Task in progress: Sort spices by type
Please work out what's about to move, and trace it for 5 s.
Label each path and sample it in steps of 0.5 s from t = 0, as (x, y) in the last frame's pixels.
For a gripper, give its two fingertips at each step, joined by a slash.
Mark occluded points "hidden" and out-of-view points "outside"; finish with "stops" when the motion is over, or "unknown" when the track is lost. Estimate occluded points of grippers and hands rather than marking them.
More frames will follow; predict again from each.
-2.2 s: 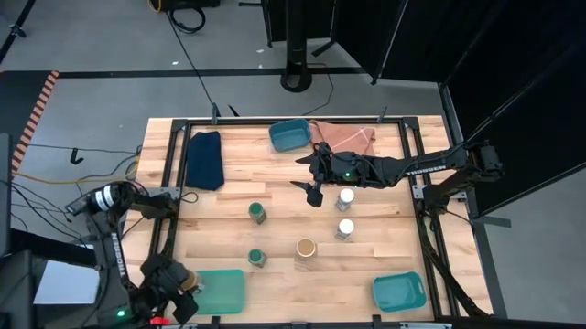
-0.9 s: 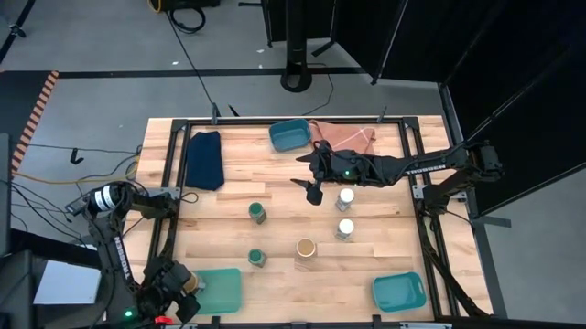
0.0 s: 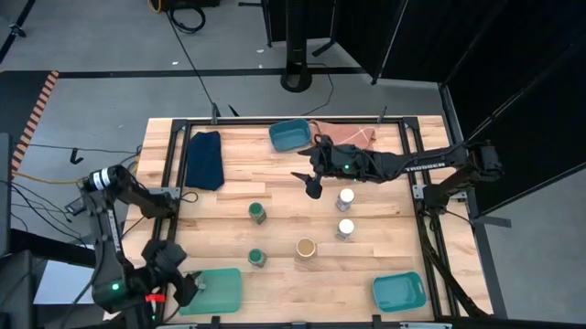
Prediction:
robot's left gripper: (187, 254)/(201, 272) (200, 238)/(213, 258) (207, 231)/(221, 250) (213, 222)/(228, 241) (214, 221)/(229, 240) stops
robot's right gripper: (291, 173)/(298, 153) (292, 190)/(296, 169) (299, 218)/(298, 196) (303, 238)/(299, 214) (297, 251)/(296, 226) (297, 249)/(299, 225) (300, 252)/(301, 228) (299, 258)/(301, 232) (299, 264)/(301, 240) (298, 263)/(301, 240) (301, 259)/(305, 237)

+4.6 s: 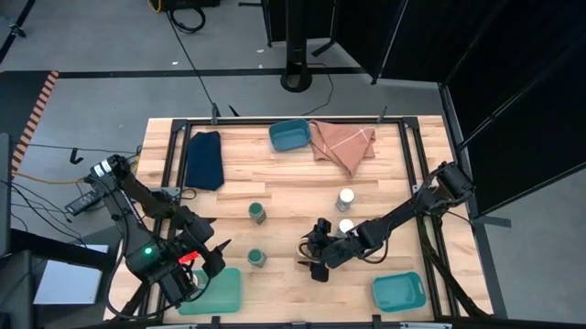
tan-lidded spice jar: (305, 250) (307, 249) (306, 244) (303, 238) (300, 232) (299, 230) (299, 231) (298, 233) (296, 231) (294, 228) (297, 218)
robot's left gripper: (217, 219)/(231, 240) (217, 219)/(231, 240) (219, 217)/(233, 238) (219, 217)/(233, 237) (221, 214)/(235, 234) (221, 214)/(235, 234) (221, 213)/(235, 233) (221, 211)/(236, 231) (223, 203)/(239, 222) (227, 196)/(244, 213) (257, 207)/(264, 231)
robot's right gripper: (298, 263)/(301, 240) (300, 258)/(305, 236) (291, 249)/(298, 227) (280, 235)/(287, 213) (272, 228)/(278, 205) (296, 243)/(302, 219) (293, 244)/(301, 222) (290, 246)/(297, 226) (288, 241)/(296, 224) (285, 239)/(291, 224) (287, 228)/(292, 211)

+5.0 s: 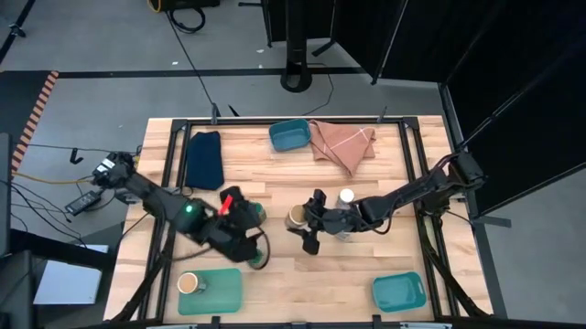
robot's left gripper: (257, 207)/(264, 231) (278, 193)/(276, 218) (291, 196)/(288, 221) (298, 201)/(294, 225) (301, 200)/(297, 224) (304, 201)/(300, 225) (306, 204)/(302, 227) (305, 206)/(302, 225) (302, 206)/(299, 225) stops

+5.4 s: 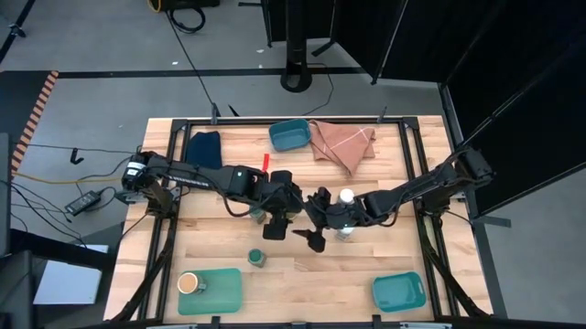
tan-lidded spice jar: (291, 215) (270, 215) (250, 215) (230, 246) (220, 276) (216, 283) (217, 284) (219, 282) (219, 278) (222, 281) (224, 282)
robot's left gripper: (294, 201)/(292, 220) (286, 197)/(285, 216) (255, 195)/(257, 215) (233, 231)/(238, 251) (219, 265)/(223, 286) (217, 270)/(220, 292) (220, 271)/(223, 293) (222, 271)/(225, 292) (223, 268)/(225, 289) (225, 270)/(228, 290) (228, 272)/(229, 292)
robot's right gripper: (292, 230)/(298, 207) (308, 222)/(314, 200) (309, 224)/(315, 202) (309, 223)/(316, 202) (308, 223)/(316, 202) stops

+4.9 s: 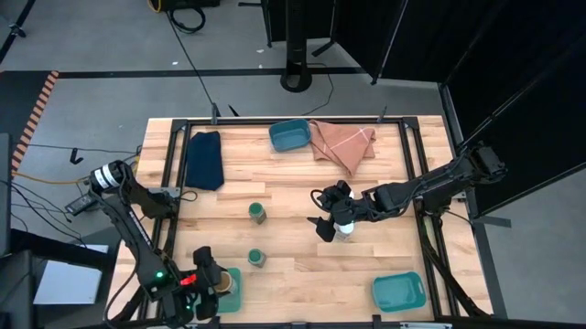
robot's left gripper: (228, 272)/(230, 292) (227, 269)/(228, 290) (224, 267)/(226, 289) (222, 270)/(223, 295) (219, 272)/(220, 298) (217, 270)/(218, 296) (219, 250)/(221, 277) (220, 212)/(227, 238) (233, 198)/(240, 224) (248, 186)/(253, 212) (262, 177)/(266, 203)
robot's right gripper: (307, 219)/(317, 199) (307, 218)/(317, 199) (307, 218)/(317, 199) (306, 218)/(316, 199) (306, 218)/(316, 199) (304, 219)/(313, 200) (296, 215)/(305, 195) (291, 214)/(293, 192) (322, 204)/(312, 179) (332, 183)/(340, 163) (340, 186)/(353, 167)

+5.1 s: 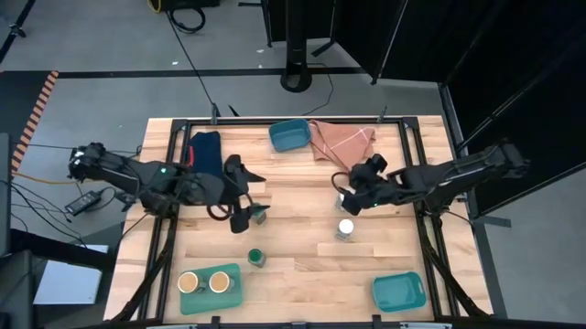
white-capped spice bottle: (345, 199) (345, 199) (345, 199) (346, 199) (349, 196) (350, 193) (343, 173) (328, 143) (303, 133) (288, 129) (286, 129)
robot's left gripper: (266, 180)/(269, 206) (269, 181)/(273, 205) (258, 168)/(264, 191) (256, 159)/(263, 182) (256, 158)/(263, 182) (256, 158)/(263, 182) (255, 159)/(262, 182) (255, 159)/(262, 182) (240, 149)/(247, 172) stops
robot's right gripper: (339, 189)/(352, 169) (343, 195)/(356, 177) (337, 195)/(351, 180) (338, 197)/(352, 183) (341, 197)/(354, 185) (343, 195)/(350, 189) (334, 175)/(342, 169) (319, 144)/(327, 137) (290, 134)/(298, 127) (279, 133)/(287, 127) (278, 129)/(286, 123)

